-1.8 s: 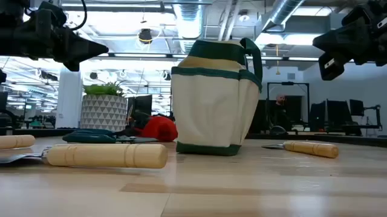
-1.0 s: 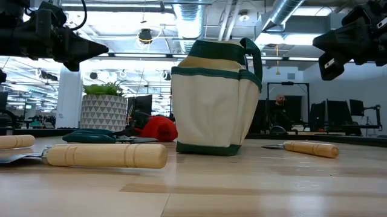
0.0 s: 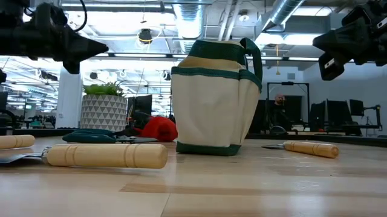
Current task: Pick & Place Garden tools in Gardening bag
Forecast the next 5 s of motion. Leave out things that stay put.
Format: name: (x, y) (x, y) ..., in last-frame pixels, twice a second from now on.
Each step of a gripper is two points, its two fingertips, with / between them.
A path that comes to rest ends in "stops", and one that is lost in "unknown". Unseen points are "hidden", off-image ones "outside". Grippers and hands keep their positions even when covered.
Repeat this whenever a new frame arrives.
red and black gloves: (153, 128) (153, 128) (153, 128) (153, 128) (153, 128) (153, 128) (153, 128) (152, 108) (151, 89) (164, 20) (190, 6)
robot's left gripper: (106, 49)/(106, 49) (104, 26)/(104, 26) outside outside (184, 29)/(189, 18) (173, 90)/(173, 89) (166, 123)/(162, 123) (156, 137)/(153, 137) (164, 89)/(165, 88) outside outside

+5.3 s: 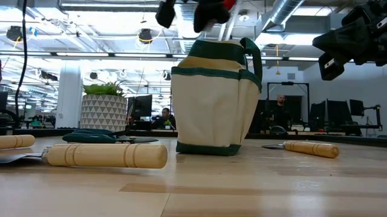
red and black gloves: (213, 11) (223, 21) (230, 24) (230, 37) (226, 44) (232, 41) (225, 46) hidden hidden hidden hidden
robot's left gripper: outside (231, 16)/(231, 16) (240, 19)/(240, 18) (235, 37)/(236, 37) (230, 46)/(233, 43) (228, 51)/(243, 33) (207, 51)/(222, 34) (200, 56)/(218, 37) (173, 44)/(187, 29) (151, 21)/(160, 5) (111, 59)/(120, 48)

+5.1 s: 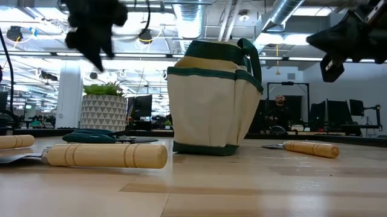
wooden-handled silver trowel: (6, 142) (6, 142) (6, 142) (6, 142) (6, 142) (7, 142) (42, 102) (95, 63) (144, 42) (181, 28) (176, 40)
robot's left gripper: (102, 71)/(110, 62) (74, 85)/(81, 71) (5, 87)/(27, 70) outside/(20, 94) outside/(31, 131) outside/(3, 156) (56, 111)/(57, 110) (131, 12)/(132, 11) outside outside (172, 3)/(172, 3)
robot's right gripper: (306, 38)/(306, 38) (309, 15)/(309, 15) (316, 1)/(315, 1) (313, 5)/(313, 5) (313, 5)/(313, 6) (313, 6)/(312, 7) (313, 6)/(312, 7) (312, 6)/(312, 7) (309, 14)/(309, 14) (307, 18)/(307, 18) (306, 22)/(306, 23)

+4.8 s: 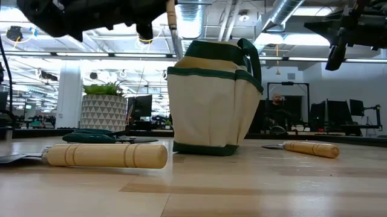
wooden-handled silver trowel: (174, 35) (178, 48) (183, 64) (186, 74) hidden (183, 88) stops
robot's left gripper: outside (179, 15)/(179, 15) (186, 37)/(186, 37) (191, 66)/(190, 65) (191, 72)/(190, 68) (178, 49)/(174, 34) (151, 30)/(148, 10) (111, 40)/(99, 9) (92, 19)/outside (88, 35)/outside outside
robot's right gripper: (306, 22)/(306, 23) (306, 24)/(306, 24) (306, 24)/(305, 25) (305, 25)/(305, 26) (305, 29)/(305, 30) (305, 29)/(305, 29) (307, 25)/(307, 26) (311, 22)/(311, 22) (311, 22)/(310, 22) (308, 18)/(308, 18) outside

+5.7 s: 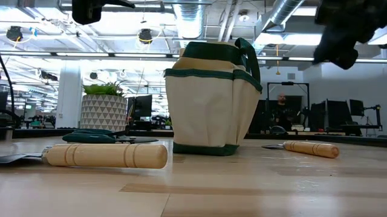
robot's left gripper: (134, 1)/outside (131, 7)/outside (130, 9)/outside (113, 11)/outside (52, 54)/(24, 13) (19, 85)/outside (55, 80)/(41, 57) (56, 78)/(38, 55) (55, 78)/(34, 56) (59, 78)/(41, 58) (61, 78)/(43, 57)
robot's right gripper: (312, 54)/(310, 62) (358, 103)/(362, 110) outside/(386, 99) outside outside (312, 17)/(298, 53) (222, 11)/(208, 45) outside/(129, 32) (38, 41)/(86, 84) (88, 128)/(122, 133) (82, 15)/(117, 50)

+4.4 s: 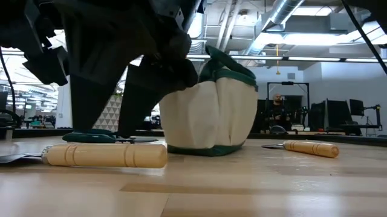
wooden-handled dark-bladed trowel: (74, 156) (74, 156) (74, 156) (74, 156) (74, 156) (74, 156) (74, 156) (71, 158) (66, 146) (74, 31) hidden
robot's left gripper: (59, 78)/(41, 58) (60, 78)/(42, 57) (46, 72)/(19, 48) (20, 88)/outside (27, 83)/outside (28, 82)/outside (28, 82)/outside (28, 82)/outside (28, 80)/outside outside outside
robot's right gripper: (80, 126)/(118, 134) (81, 73)/(116, 93) outside outside/(102, 47) (41, 73)/(102, 99) (69, 134)/(117, 137) (94, 140)/(117, 139) (80, 172)/(110, 167) (101, 162)/(110, 161) (81, 28)/(91, 35) outside

